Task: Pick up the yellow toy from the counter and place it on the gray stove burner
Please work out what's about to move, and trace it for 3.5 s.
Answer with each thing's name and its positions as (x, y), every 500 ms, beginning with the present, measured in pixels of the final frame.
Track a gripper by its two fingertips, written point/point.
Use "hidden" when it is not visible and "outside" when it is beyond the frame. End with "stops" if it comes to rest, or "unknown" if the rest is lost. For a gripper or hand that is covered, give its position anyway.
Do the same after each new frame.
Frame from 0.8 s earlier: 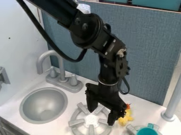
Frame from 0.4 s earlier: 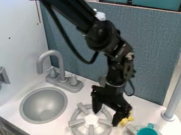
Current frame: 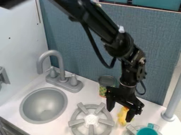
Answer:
yellow plush duck: (125, 116) (125, 116) (123, 114) (118, 110) (113, 106) (94, 111) (86, 114) (88, 119)
black robot gripper: (109, 111)/(128, 122) (112, 113)/(129, 123) (113, 114)/(128, 121) (112, 112)/(121, 117) (110, 110)/(115, 113) (89, 115)/(95, 118) (80, 119)/(87, 121) (77, 116)/(90, 121)

